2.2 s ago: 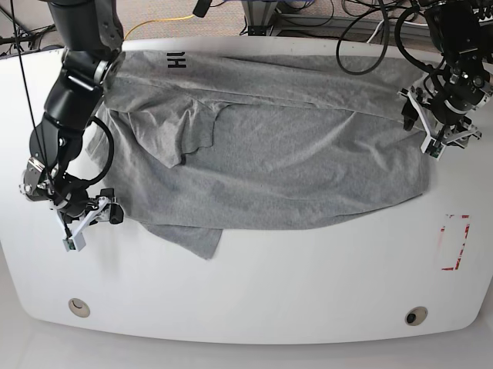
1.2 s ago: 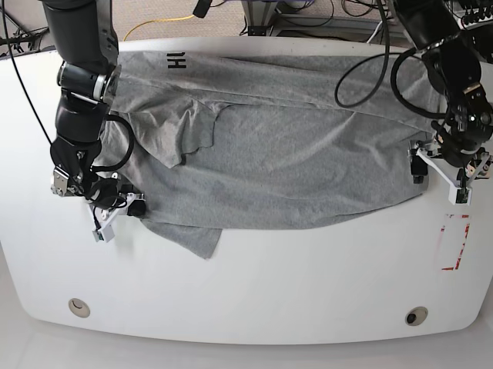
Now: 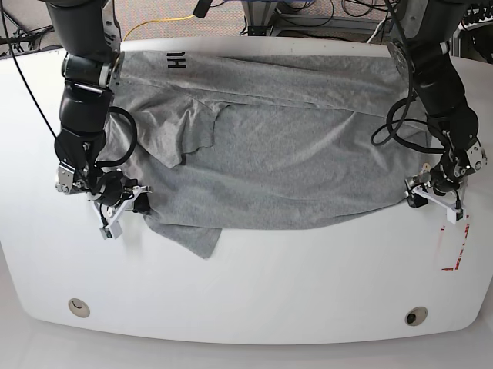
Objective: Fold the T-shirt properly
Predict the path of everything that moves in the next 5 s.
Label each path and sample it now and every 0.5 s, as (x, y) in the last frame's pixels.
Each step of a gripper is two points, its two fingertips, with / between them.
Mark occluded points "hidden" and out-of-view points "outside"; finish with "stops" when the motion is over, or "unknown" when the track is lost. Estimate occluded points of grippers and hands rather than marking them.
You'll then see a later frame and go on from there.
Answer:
gray T-shirt with black lettering: (257, 143) (259, 143) (261, 144) (261, 144) (261, 144) (261, 144) (261, 144) (264, 146) (263, 140) (261, 134) (260, 127)
robot's left gripper: (439, 201)/(416, 210) (418, 210)/(417, 210) (431, 224)/(430, 225) (443, 225)/(421, 225) (443, 227)/(421, 229) (439, 218)/(420, 225) (419, 226)/(408, 229) (422, 245)/(421, 245) (427, 253)/(426, 253) (436, 220)/(435, 220) (443, 168)/(442, 168)
robot's right gripper: (146, 209)/(144, 209) (147, 209)/(145, 209) (140, 216)/(139, 217) (140, 212)/(139, 212) (141, 208)/(140, 208) (147, 207)/(145, 207) (147, 207)/(146, 208) (147, 208)/(145, 209) (134, 225)/(132, 225) (104, 204)/(103, 204) (111, 148)/(109, 148)

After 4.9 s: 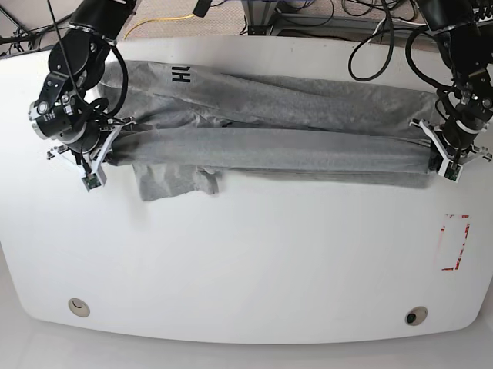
gray T-shirt with black lettering: (260, 129) (260, 120) (260, 111) (261, 107) (261, 107) (262, 107) (262, 107) (262, 107) (261, 109) stops
robot's left gripper: (438, 176)/(437, 176) (442, 137)/(441, 136) (454, 130)/(429, 120) (441, 173)/(416, 162) (423, 146)/(400, 134) (423, 141)/(399, 129) (419, 140)/(397, 130) (420, 141)/(397, 132) (420, 147)/(397, 137) stops
robot's right gripper: (108, 158)/(107, 158) (120, 113)/(118, 114) (117, 104)/(93, 107) (120, 156)/(86, 157) (149, 164)/(120, 164) (165, 169)/(151, 170) (147, 168)/(146, 168) (139, 131)/(138, 132) (130, 90)/(129, 91) (101, 79)/(93, 80) (139, 87)/(118, 93)

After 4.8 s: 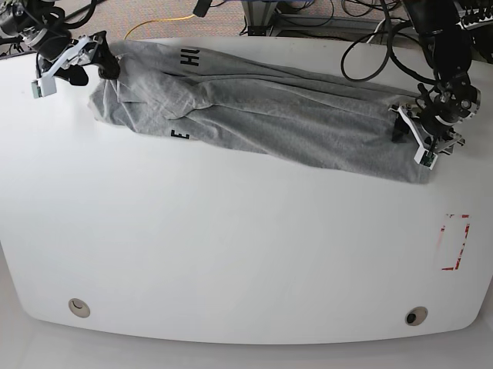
gray T-shirt with black lettering: (260, 111) (260, 111) (267, 127) (265, 127) (264, 127) (263, 128) (246, 133) (232, 136) (223, 138) stops
robot's left gripper: (420, 150)/(398, 140) (424, 149)/(401, 138) (423, 144)/(400, 134) (461, 138)/(431, 133) (448, 109)/(422, 108) (411, 115)/(409, 115) (385, 133)/(382, 132) (302, 156)/(299, 154) (289, 153)/(284, 148) (237, 176)/(212, 151) (340, 173)/(313, 158)
robot's right gripper: (113, 80)/(87, 84) (158, 83)/(151, 84) (148, 118)/(140, 119) (144, 132)/(135, 134) (146, 131)/(138, 134) (147, 130)/(138, 133) (151, 131)/(142, 133) (151, 131)/(143, 133) (154, 131)/(146, 133) (155, 131)/(146, 133) (160, 145)/(151, 147)

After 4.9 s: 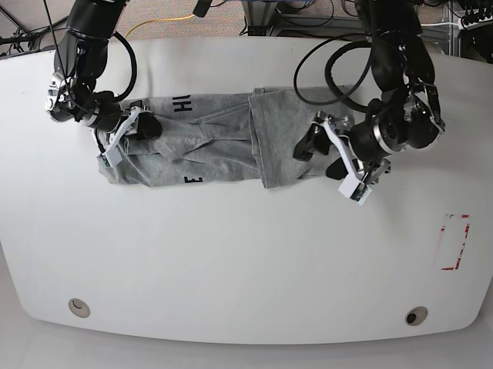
gray T-shirt with black lettering: (226, 138) (226, 138) (227, 138) (233, 137) (244, 137) (259, 140) (274, 143) (287, 144) (295, 144) (298, 145) (302, 146)
robot's left gripper: (329, 181)/(301, 166) (355, 148)/(330, 136) (352, 140)/(330, 129) (358, 141)/(336, 129) (357, 142)/(335, 130) (355, 143)/(334, 134) (355, 146)/(334, 136) (349, 146)/(328, 137) (339, 144)/(318, 134) (343, 145)/(323, 133) (399, 167)/(375, 158)
robot's right gripper: (158, 138)/(149, 140) (125, 167)/(104, 167) (104, 165)/(89, 156) (137, 155)/(120, 148) (147, 148)/(146, 148) (182, 165)/(180, 165) (247, 159)/(245, 160) (289, 171)/(287, 172) (343, 163)/(341, 164) (342, 151)/(315, 174) (302, 131)/(279, 154)

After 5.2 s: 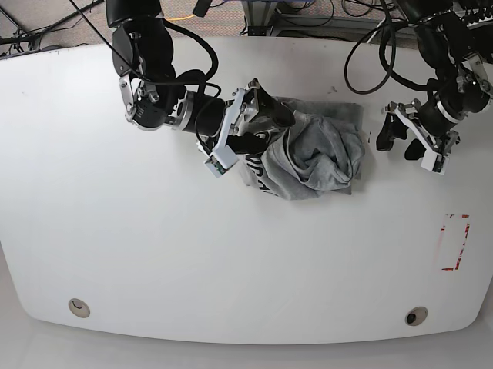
gray T-shirt with black lettering: (303, 147) (303, 147) (303, 147) (303, 147) (303, 147) (305, 145) (307, 143) (317, 141) (317, 141) (317, 141) (313, 144)
robot's left gripper: (409, 164)/(385, 156) (426, 147)/(402, 141) (433, 145)/(409, 139) (436, 177)/(410, 168) (441, 167)/(415, 159) (477, 159)/(452, 154) (472, 149)/(447, 143) (471, 140)/(446, 133) (471, 139)/(446, 133) (471, 135)/(446, 129) (440, 150)/(414, 138)
robot's right gripper: (291, 127)/(267, 149) (326, 131)/(304, 151) (375, 168)/(353, 190) (337, 117)/(317, 144) (330, 118)/(311, 151) (324, 136)/(322, 139) (375, 125)/(374, 128) (386, 117)/(375, 135) (374, 145)/(355, 173) (369, 163)/(358, 174) (345, 204)/(332, 214)

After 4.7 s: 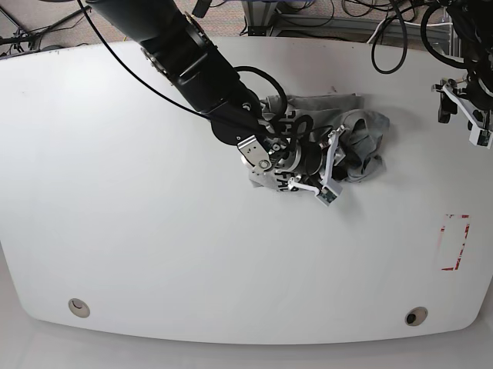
gray T-shirt with black lettering: (316, 142) (312, 145) (309, 146) (312, 147) (321, 151) (325, 149) (327, 148) (336, 148) (345, 148) (354, 145) (361, 139)
robot's left gripper: (470, 136)/(445, 129) (417, 162)/(392, 149) (348, 173)/(324, 155) (371, 158)/(350, 142) (408, 197)/(386, 182) (385, 180)/(361, 163) (349, 147)/(326, 132) (402, 163)/(379, 148) (393, 159)/(369, 143) (407, 133)/(382, 120) (422, 135)/(395, 125)
robot's right gripper: (358, 168)/(347, 178) (323, 208)/(310, 218) (277, 189)/(264, 199) (265, 172)/(253, 180) (265, 147)/(253, 156) (279, 153)/(267, 164) (267, 153)/(255, 162) (285, 120)/(274, 131) (286, 162)/(274, 174) (334, 206)/(322, 214) (361, 170)/(350, 179)

